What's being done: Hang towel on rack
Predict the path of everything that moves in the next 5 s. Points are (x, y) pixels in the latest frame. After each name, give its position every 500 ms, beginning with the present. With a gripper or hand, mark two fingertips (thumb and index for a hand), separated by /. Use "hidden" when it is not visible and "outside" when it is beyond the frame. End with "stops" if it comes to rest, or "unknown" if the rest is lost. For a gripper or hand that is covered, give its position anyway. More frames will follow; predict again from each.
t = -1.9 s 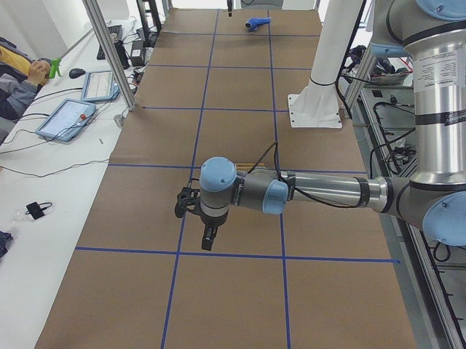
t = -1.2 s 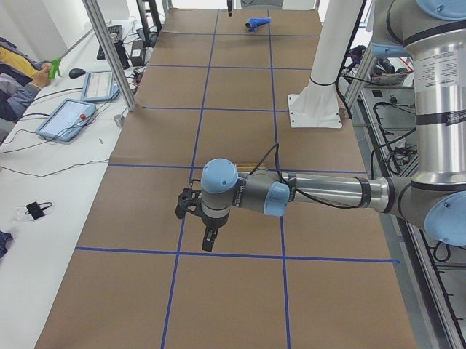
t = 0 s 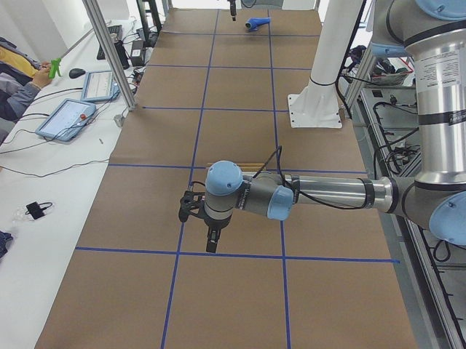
blue towel: (256, 23) (256, 23) (256, 23) (256, 23) (256, 23) (256, 23) (256, 23) (257, 24) (256, 24) (248, 25) (241, 30)
robot's left gripper: (211, 248)/(217, 223) (211, 248)/(216, 223) (211, 247)/(216, 222) (210, 245)/(216, 220) (210, 243)/(216, 218) (211, 243)/(216, 217) (210, 242)/(215, 216) (211, 242)/(215, 216) (211, 240)/(216, 215) (211, 238)/(216, 213) (205, 226)/(209, 201)
robot's right gripper: (236, 23)/(237, 17) (238, 23)/(239, 17) (243, 24)/(244, 19) (245, 26)/(246, 21) (247, 27)/(248, 21) (250, 27)/(252, 22) (251, 28)/(252, 24) (251, 28)/(252, 25) (250, 27)/(251, 25) (245, 20)/(245, 20) (234, 8)/(234, 8)

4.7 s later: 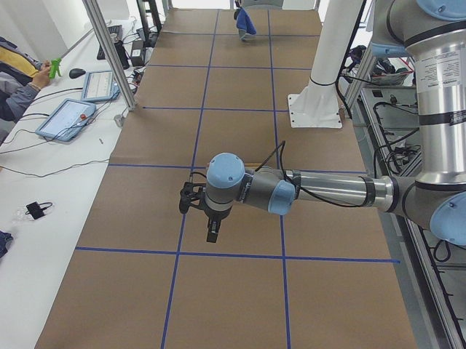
blue towel: (245, 25) (239, 32) (233, 40) (227, 48) (224, 54) (223, 60) (222, 65) (222, 69) (222, 72) stops
robot's left gripper: (211, 237)/(216, 212) (198, 214)/(202, 189) (184, 155)/(183, 132) (199, 110)/(192, 92) (210, 88)/(195, 75) (218, 77)/(202, 66) (226, 74)/(210, 64) (231, 74)/(215, 64) (230, 73)/(217, 65) (226, 72)/(222, 70) (226, 73)/(226, 73)
robot's right gripper: (242, 16)/(242, 15) (229, 9)/(229, 9) (221, 22)/(221, 22) (222, 35)/(222, 35) (222, 42)/(222, 42) (219, 47)/(220, 47) (218, 52)/(218, 52) stops

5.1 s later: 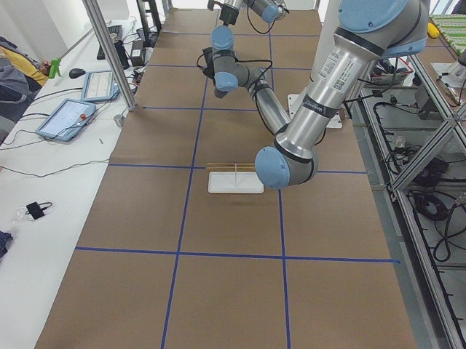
blue towel: (222, 74) (224, 82) (226, 97) (229, 125) (235, 147) hidden hidden (234, 167) stops
person's hand: outside outside (30, 60)/(26, 53) (47, 70)/(49, 66) stops
robot's left gripper: (226, 73)/(226, 73) (226, 73)/(226, 73) (224, 77)/(224, 77) (226, 99)/(226, 99) (234, 127)/(234, 127) (226, 154)/(226, 154) (231, 169)/(231, 169) (233, 176)/(233, 176) (234, 181)/(234, 179) (232, 191)/(235, 174) (215, 202)/(217, 180)
robot's right gripper: (216, 53)/(217, 53) (214, 49)/(215, 49) (216, 39)/(218, 40) (215, 38)/(216, 37) (214, 37)/(215, 35) (213, 37)/(214, 34) (212, 36)/(214, 33) (212, 37)/(214, 33) (212, 37)/(214, 33) (212, 36)/(214, 33) (215, 33)/(215, 28)

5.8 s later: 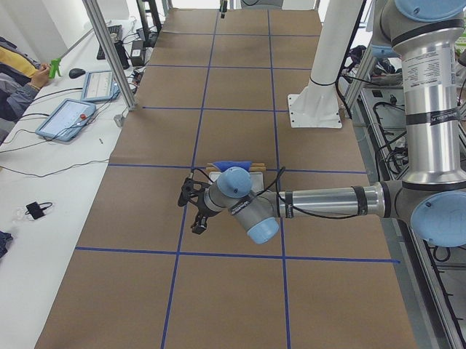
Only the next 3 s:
robot's left gripper: (191, 228)/(198, 205) (193, 224)/(200, 202) (202, 236)/(212, 213) (210, 247)/(218, 223) (212, 250)/(220, 226) (215, 249)/(221, 224) (213, 242)/(218, 218)
robot's right gripper: (225, 18)/(223, 12) (232, 14)/(230, 9) (235, 14)/(233, 9) (238, 14)/(236, 10) (236, 15)/(235, 10) (233, 15)/(233, 10) (230, 14)/(231, 9)

